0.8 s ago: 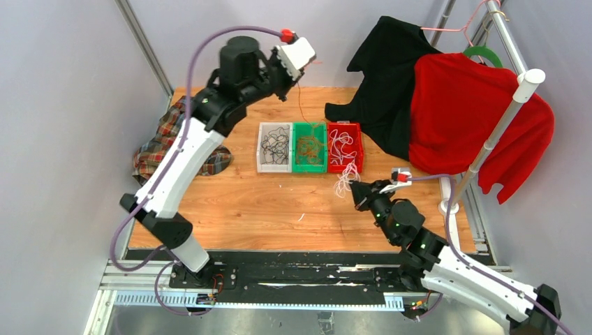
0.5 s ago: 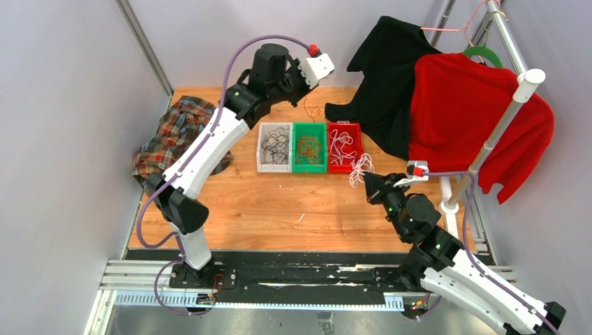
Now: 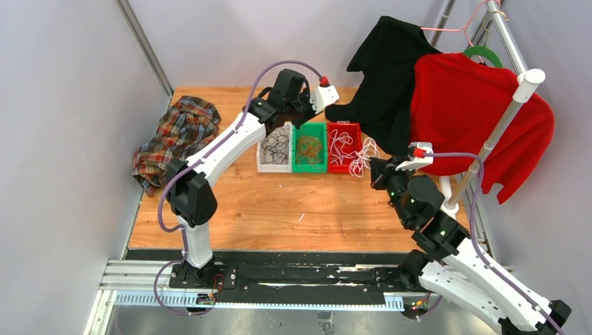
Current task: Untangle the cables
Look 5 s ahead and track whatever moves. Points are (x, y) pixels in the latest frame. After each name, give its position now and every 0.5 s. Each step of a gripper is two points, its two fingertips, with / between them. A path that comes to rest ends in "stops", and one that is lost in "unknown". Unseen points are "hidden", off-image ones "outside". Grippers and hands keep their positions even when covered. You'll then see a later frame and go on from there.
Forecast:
white cable: (364, 157) (363, 145) (347, 146) (336, 152) (334, 154) (338, 151) (340, 148) (340, 144) (327, 140) (340, 129) (342, 133)
robot's left gripper: (310, 115)/(310, 115) (307, 125)/(315, 145) (318, 129)/(320, 154) (327, 136)/(328, 153) (327, 142)/(327, 142) (326, 123)/(326, 123) (319, 110)/(319, 110) (315, 85)/(315, 85) (334, 83)/(334, 83) (341, 67)/(341, 67) (352, 60)/(352, 60)
robot's right gripper: (370, 157)/(370, 157) (369, 147)/(369, 147) (352, 149)/(353, 149) (333, 156)/(333, 156) (335, 157)/(335, 157) (344, 158)/(344, 158) (359, 160)/(359, 160) (363, 156)/(365, 157) (362, 133)/(364, 134) (364, 130)/(367, 131) (366, 129)/(370, 130)

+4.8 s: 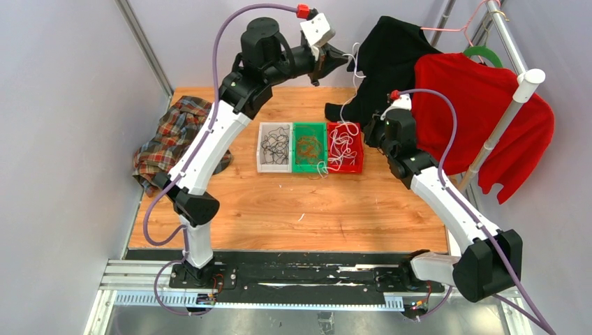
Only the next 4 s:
white cable: (342, 131) (343, 136) (344, 140) (343, 144) (343, 146) stops
robot's left gripper: (348, 58)/(348, 58) (354, 61)/(354, 61) (349, 87)/(349, 87) (343, 123)/(343, 123) (337, 147)/(338, 152) (318, 107)/(331, 132) (227, 161)/(249, 172) (215, 161)/(239, 168) (210, 162)/(235, 165)
robot's right gripper: (365, 129)/(369, 129) (368, 132)/(372, 132) (368, 135)/(372, 136) (374, 141)/(382, 143) (376, 145)/(395, 151) (397, 151)/(418, 159) (405, 178)/(426, 183) (412, 172)/(432, 180) (393, 170)/(415, 172)

